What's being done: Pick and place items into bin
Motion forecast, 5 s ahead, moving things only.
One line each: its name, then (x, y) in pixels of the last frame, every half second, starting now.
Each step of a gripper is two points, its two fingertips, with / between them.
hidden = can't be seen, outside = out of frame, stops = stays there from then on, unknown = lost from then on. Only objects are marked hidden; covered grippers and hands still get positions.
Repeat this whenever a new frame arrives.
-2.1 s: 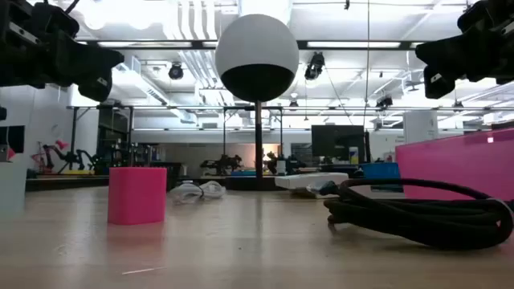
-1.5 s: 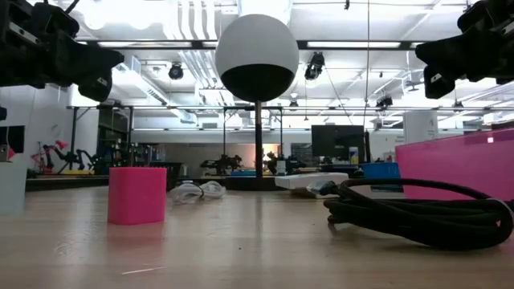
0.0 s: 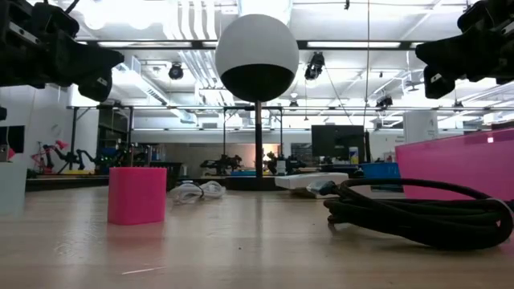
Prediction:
robot's left gripper: (114, 61)/(114, 61) (114, 61)/(114, 61) (114, 61)/(114, 61) (120, 34)/(120, 34) (119, 12)/(117, 8) outside outside outside stops
robot's right gripper: (414, 52)/(414, 52) (414, 52)/(414, 52) (413, 52)/(413, 52) (416, 18)/(415, 18) (400, 34)/(400, 36) (382, 35)/(383, 50) (371, 26)/(376, 38) (372, 35)/(383, 48) (356, 48)/(370, 59) (367, 85)/(380, 93) (368, 107)/(379, 111)

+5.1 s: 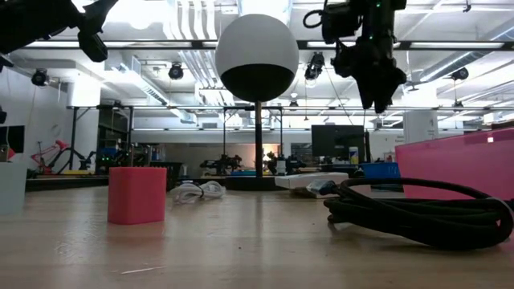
robot's right gripper: (367, 111)/(379, 115) (375, 130)/(385, 131) (379, 153)/(388, 153) (377, 172)/(386, 172) (367, 173)/(377, 174) (367, 180)/(377, 180) (372, 195)/(381, 193) (372, 194)/(381, 192) (373, 194)/(380, 193) stops

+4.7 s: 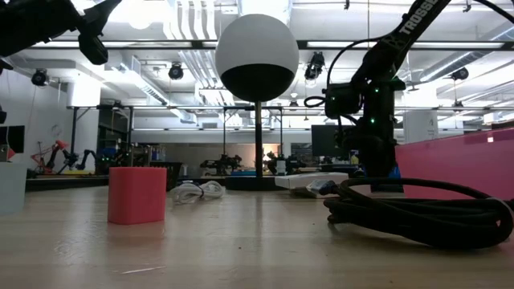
dark braided cable bundle: (379, 191) (381, 184) (383, 167) (385, 132) (390, 94) (402, 68) (431, 47) (460, 70) (472, 107) (471, 119) (473, 137)
robot's right gripper: (375, 193)/(377, 193) (378, 192)/(378, 192) (382, 173)/(383, 173) (376, 136)/(377, 137) (379, 94)/(379, 95) (391, 71)/(391, 73) (426, 50)/(424, 52) (464, 77)/(462, 78) (482, 116)/(480, 117) (476, 131)/(473, 132) (484, 145)/(481, 146)

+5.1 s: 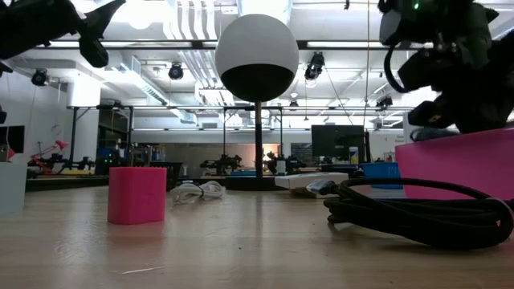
robot's left gripper: outside (124, 0)/outside (124, 0)/outside (124, 0)/outside (124, 0)/outside (124, 0)/outside (124, 1)/outside (125, 3)/outside (127, 12)/outside stops
robot's right gripper: (487, 153)/(485, 154) (504, 189)/(502, 190) (500, 189)/(491, 191) (506, 182)/(494, 185) (475, 122)/(465, 131) (335, 39)/(331, 48) outside outside outside outside outside

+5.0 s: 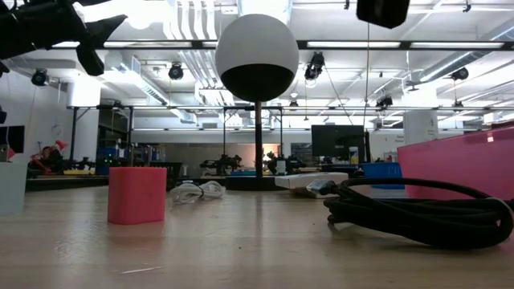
black coiled cable: (418, 213) (418, 213) (418, 213) (416, 211) (414, 210) (415, 210) (430, 214) (430, 184) (420, 124) (412, 51) (418, 25)
robot's right gripper: outside outside (384, 68)/(378, 112) (380, 168)/(372, 179) (385, 203)/(383, 199) (387, 208)/(385, 204) (404, 212)/(404, 212) (392, 171)/(392, 171) (381, 102)/(381, 102) (386, 37)/(386, 37) (391, 9)/(391, 9)

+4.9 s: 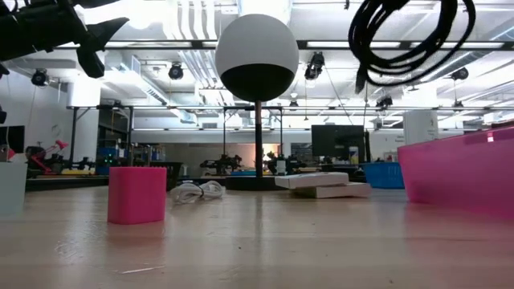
black coiled cable: (411, 26) (447, 22) (483, 34) (487, 41) (492, 78) (493, 121) (495, 149) (495, 154) hidden hidden hidden
robot's right gripper: (390, 12)/(390, 12) (425, 7)/(425, 7) (463, 14)/(463, 14) (469, 19)/(469, 19) (474, 55)/(474, 55) (480, 106)/(480, 106) (481, 133)/(481, 133) (481, 136)/(481, 136) (479, 134)/(481, 136) (477, 132)/(481, 136) (407, 88)/(410, 93)

